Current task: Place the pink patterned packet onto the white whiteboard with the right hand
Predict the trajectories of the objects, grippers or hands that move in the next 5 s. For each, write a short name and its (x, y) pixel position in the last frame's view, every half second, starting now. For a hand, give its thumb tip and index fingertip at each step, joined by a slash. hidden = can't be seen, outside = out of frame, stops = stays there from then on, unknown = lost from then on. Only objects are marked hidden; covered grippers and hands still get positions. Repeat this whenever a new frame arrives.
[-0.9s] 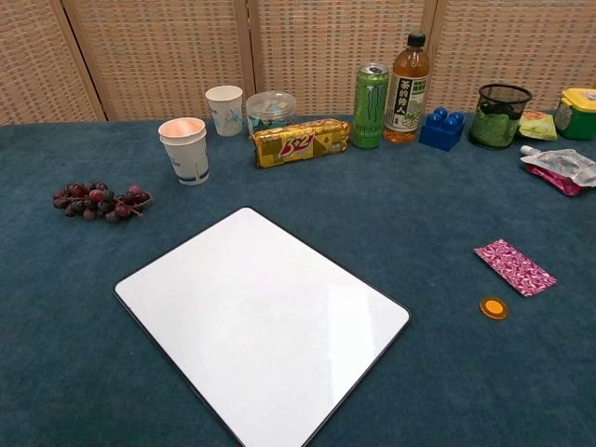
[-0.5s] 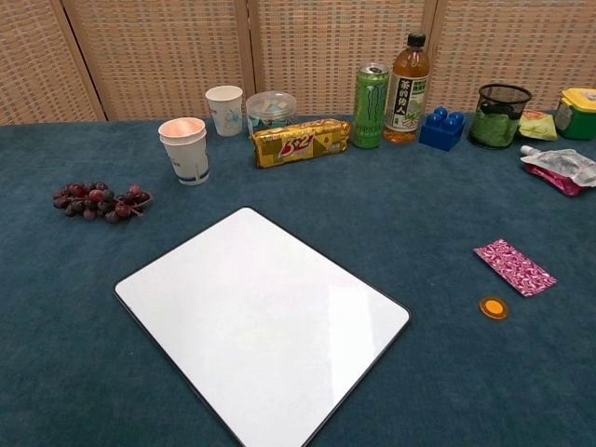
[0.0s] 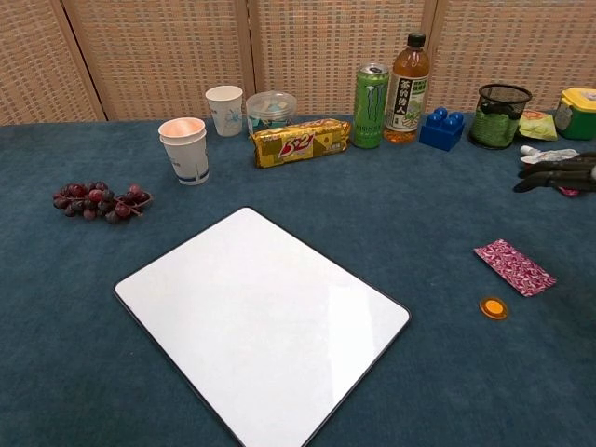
pink patterned packet: (515, 267) (515, 267) (515, 267) (515, 267) (515, 267) (515, 268) (509, 265) (465, 246) (371, 261) (308, 263) (277, 249)
five-fingered robot hand: (594, 268)/(515, 190) (554, 281)/(468, 209) (539, 284)/(461, 221) (541, 287)/(466, 229) (547, 293)/(474, 237) (546, 295)/(480, 244) (536, 291)/(476, 241) (490, 272)/(432, 222) (397, 289)/(342, 236) (346, 303)/(283, 231) (403, 280)/(328, 197)

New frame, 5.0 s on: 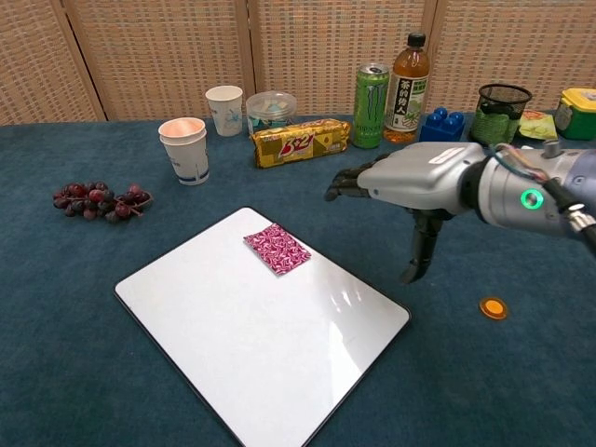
round orange magnet: (494, 308) (494, 308) (494, 308) (494, 308) (493, 308) (486, 308) (439, 277) (341, 242) (281, 242) (275, 251) (275, 252)
five-fingered robot hand: (403, 280)/(328, 197) (508, 296)/(470, 254) (516, 311)/(484, 274) (512, 321)/(484, 286) (503, 323)/(480, 294) (493, 324)/(475, 297) (446, 292)/(431, 267) (346, 256)/(334, 233) (284, 255)/(277, 233) (281, 259)/(271, 236) (285, 243)/(265, 214)

